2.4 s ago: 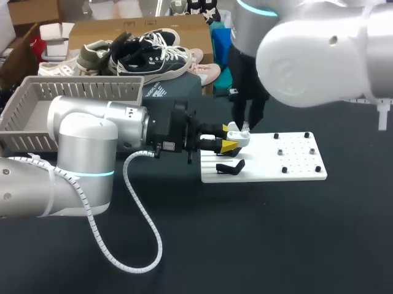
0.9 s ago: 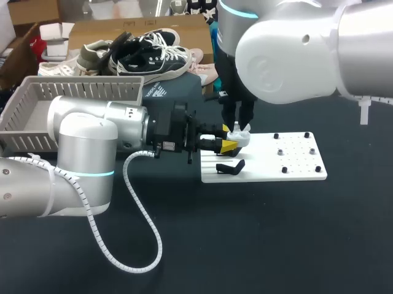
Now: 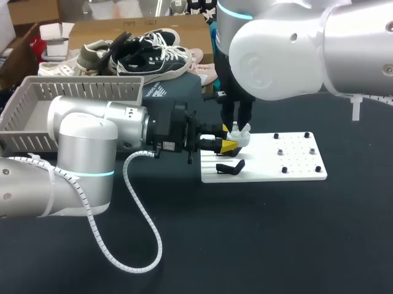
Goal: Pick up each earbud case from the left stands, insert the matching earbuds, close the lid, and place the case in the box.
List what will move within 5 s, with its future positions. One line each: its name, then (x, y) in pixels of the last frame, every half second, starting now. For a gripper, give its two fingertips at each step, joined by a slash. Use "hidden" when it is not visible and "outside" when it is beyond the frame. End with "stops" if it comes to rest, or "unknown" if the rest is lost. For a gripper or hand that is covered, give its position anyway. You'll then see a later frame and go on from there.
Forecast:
robot's right gripper: (232, 130)/(238, 129) (233, 127)/(240, 126) (234, 121)/(240, 120) (233, 125)/(239, 125) (233, 128)/(240, 128) (233, 126)/(239, 126) (233, 128)/(239, 128) (233, 130)/(240, 130) (233, 131)/(239, 131) (231, 131)/(238, 131) (226, 129)/(239, 128)

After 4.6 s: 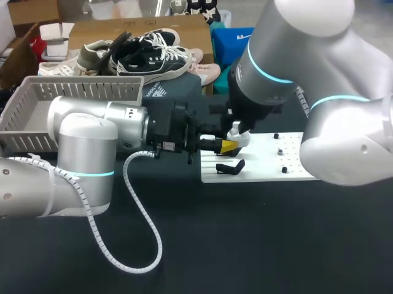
white earbud case: (238, 135) (238, 135) (238, 135) (238, 135) (238, 135) (238, 135) (238, 135) (238, 135) (238, 137) (233, 136) (201, 133)
robot's left gripper: (236, 135)/(236, 144) (236, 135)/(236, 144) (236, 135)/(236, 144) (236, 135)/(236, 144) (236, 135)/(236, 144) (236, 135)/(236, 144) (236, 135)/(236, 144) (236, 135)/(236, 144) (236, 135)/(236, 144) (233, 135)/(233, 143) (200, 132)/(202, 140)
robot's right gripper: (228, 131)/(239, 130) (226, 128)/(241, 127) (237, 134)/(253, 133) (239, 140)/(256, 138) (237, 137)/(253, 136) (240, 125)/(258, 123) (241, 111)/(273, 108) (241, 116)/(273, 113) (242, 123)/(275, 120) (244, 116)/(283, 115) (255, 117)/(294, 118)

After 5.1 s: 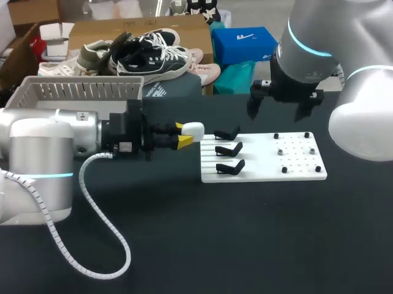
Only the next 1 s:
white earbud case: (193, 132) (149, 124) (115, 115)
robot's left gripper: (189, 131)/(191, 138) (145, 124)/(149, 130) (105, 118)/(111, 123)

